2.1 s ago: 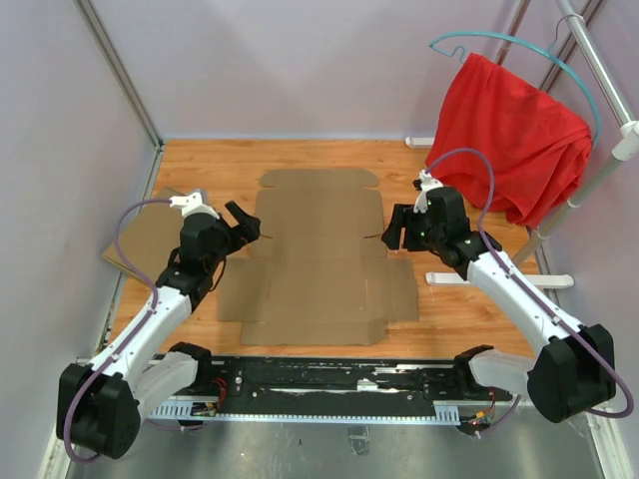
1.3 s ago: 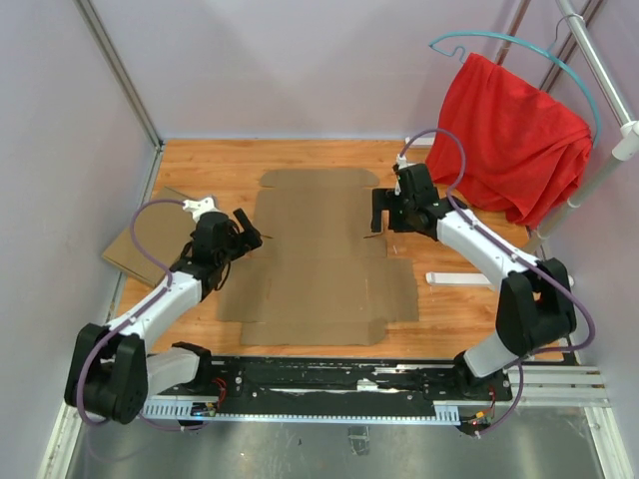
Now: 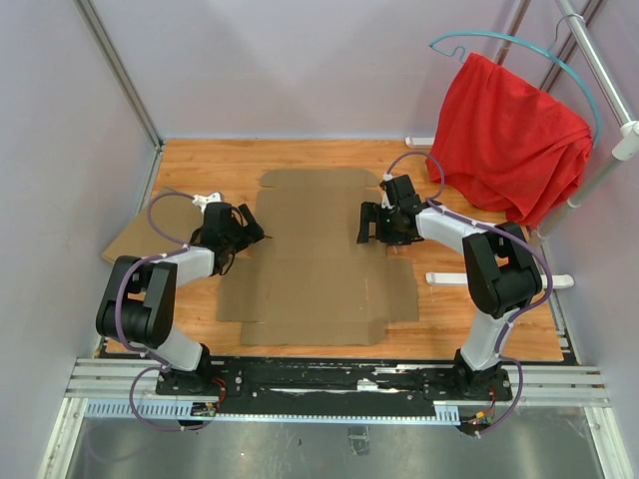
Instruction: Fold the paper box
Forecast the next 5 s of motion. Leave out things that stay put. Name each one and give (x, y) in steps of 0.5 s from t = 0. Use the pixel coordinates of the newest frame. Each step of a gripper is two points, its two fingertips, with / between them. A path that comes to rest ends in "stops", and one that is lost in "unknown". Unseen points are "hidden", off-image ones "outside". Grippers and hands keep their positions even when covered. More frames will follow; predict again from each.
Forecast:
brown cardboard box blank: (318, 260) (318, 260) (317, 262) (314, 264) (306, 267) (305, 267) (304, 266) (305, 264) (307, 263) stops
robot's left gripper: (234, 243)/(260, 229) (247, 239)/(270, 228) (250, 241)/(272, 231) (257, 239)/(278, 230) (266, 245)/(286, 237) (267, 245)/(287, 237) (267, 245)/(287, 236) (267, 244)/(287, 235) (272, 231)/(291, 221) (251, 230)/(273, 219) (237, 257)/(260, 246)
robot's right gripper: (359, 241)/(388, 243) (357, 240)/(385, 242) (356, 240)/(384, 242) (354, 241)/(380, 242) (345, 245)/(372, 244) (331, 245)/(357, 242) (322, 255)/(348, 251) (320, 253)/(346, 248) (337, 223)/(364, 221) (350, 240)/(377, 238) (357, 253)/(361, 253)

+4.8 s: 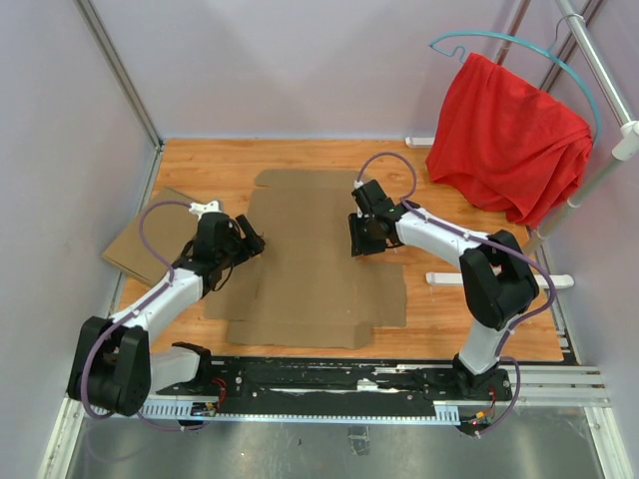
brown cardboard box blank: (307, 263) (314, 254) (316, 246) (316, 244) (316, 244) (316, 244) (316, 245) (308, 245) (305, 243) (306, 243) (311, 246)
robot's left gripper: (239, 252)/(262, 241) (235, 258)/(257, 247) (235, 262)/(259, 251) (242, 284)/(265, 273) (249, 300)/(271, 289) (248, 301)/(271, 289) (251, 307)/(274, 296) (250, 318)/(273, 308) (261, 302)/(283, 291) (284, 289)/(306, 280) (261, 284)/(283, 274)
robot's right gripper: (354, 254)/(364, 253) (362, 232)/(363, 232) (358, 225)/(369, 224) (367, 243)/(399, 243) (374, 293)/(403, 292) (369, 298)/(382, 297) (356, 304)/(372, 302) (350, 302)/(365, 300) (349, 300)/(363, 299) (346, 300)/(360, 299) (340, 293)/(350, 294)

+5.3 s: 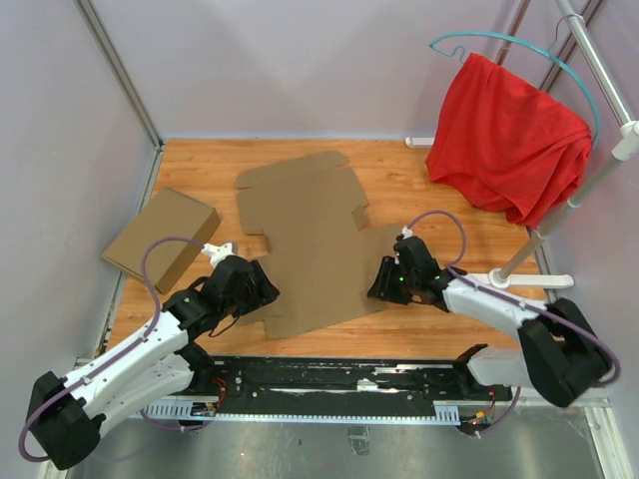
brown cardboard box blank: (313, 249) (316, 249) (316, 249) (316, 249) (316, 249) (316, 249) (316, 249) (318, 248) (322, 245) stops
robot's left gripper: (254, 300)/(277, 290) (260, 315)/(280, 304) (263, 325)/(282, 314) (271, 325)/(289, 314) (265, 323)/(284, 312) (262, 335)/(282, 325) (277, 320)/(296, 309) (299, 324)/(320, 317) (319, 320)/(340, 314) (311, 293)/(335, 287) (297, 224)/(321, 218)
robot's right gripper: (369, 294)/(380, 296) (384, 292)/(404, 296) (384, 293)/(404, 297) (385, 294)/(405, 298) (385, 293)/(406, 297) (385, 292)/(406, 296) (385, 293)/(405, 296) (384, 294)/(404, 297) (382, 300)/(402, 303) (377, 298)/(404, 302) (361, 311)/(387, 319)

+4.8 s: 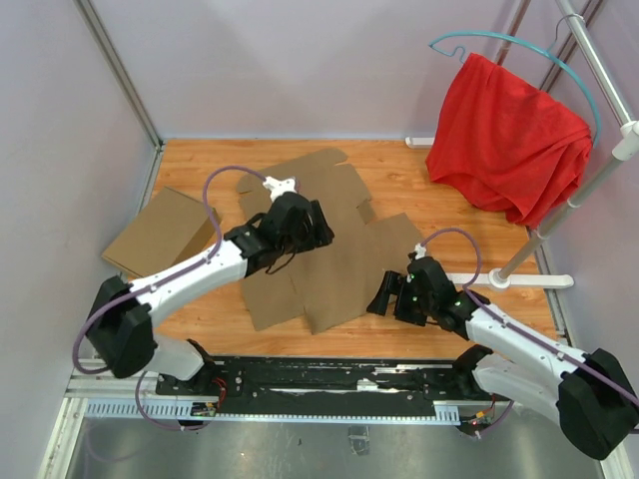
robot's left gripper: (307, 239)/(331, 232) (297, 226)/(320, 223) (293, 233)/(315, 230) (294, 234)/(315, 230) (294, 234)/(315, 231) (294, 235)/(314, 231) (294, 235)/(314, 231) (292, 234)/(312, 230) (290, 235)/(309, 231) (304, 244)/(322, 240) (310, 247)/(328, 242)
robot's right gripper: (369, 308)/(395, 315) (350, 302)/(374, 313) (350, 293)/(375, 304) (358, 296)/(384, 308) (360, 289)/(382, 307) (358, 284)/(380, 302) (356, 283)/(381, 299) (353, 282)/(378, 297) (350, 277)/(376, 289) (334, 253)/(358, 265) (353, 261)/(381, 271)

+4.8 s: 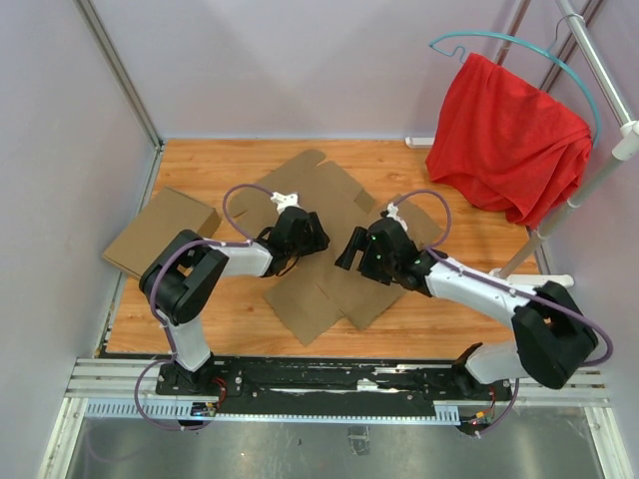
brown cardboard box blank: (329, 244) (331, 249) (329, 250) (318, 250) (312, 252) (333, 250) (336, 259) (325, 277) (330, 281) stops
robot's left gripper: (309, 246)/(328, 242) (310, 250)/(328, 244) (308, 253)/(325, 247) (298, 254)/(315, 248) (303, 258)/(321, 253) (300, 269)/(319, 263) (278, 245)/(301, 238) (247, 231)/(271, 220) (230, 206)/(253, 191) (243, 204)/(258, 190) (249, 187)/(262, 177)
robot's right gripper: (338, 262)/(364, 272) (378, 295)/(404, 309) (372, 294)/(399, 311) (364, 285)/(385, 295) (387, 265)/(387, 265) (407, 225)/(408, 225) (391, 215)/(391, 214) (360, 224)/(361, 223) (363, 227)/(363, 227) (359, 222)/(359, 222) (353, 238)/(353, 237)

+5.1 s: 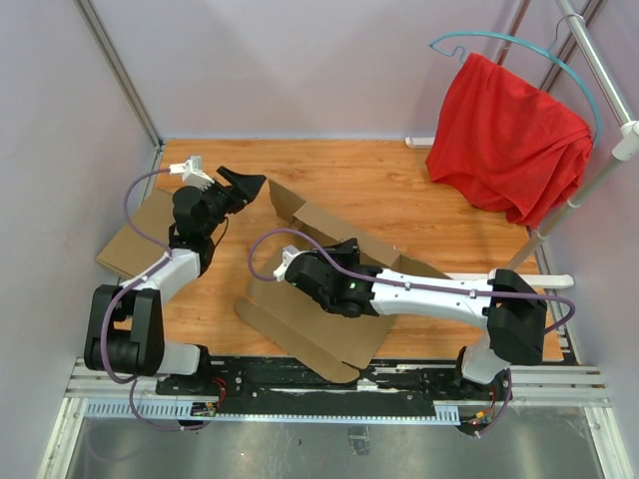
brown cardboard box blank: (334, 280) (334, 281) (334, 282) (334, 284) (335, 285) (337, 285) (340, 284) (347, 288) (355, 293) stops
robot's left gripper: (249, 185)/(263, 176) (257, 182)/(271, 173) (274, 173)/(281, 166) (282, 199)/(285, 196) (283, 212)/(285, 210) (283, 221)/(284, 218) (277, 214)/(280, 214) (256, 172)/(264, 169) (276, 185)/(277, 180) (295, 188)/(298, 187) (302, 206)/(304, 206)
robot's right gripper: (353, 239)/(353, 239) (356, 240)/(356, 239) (356, 241)/(356, 240) (356, 242)/(356, 242) (357, 243)/(357, 243) (361, 245)/(361, 244) (364, 243)/(364, 243) (376, 244)/(376, 243) stops

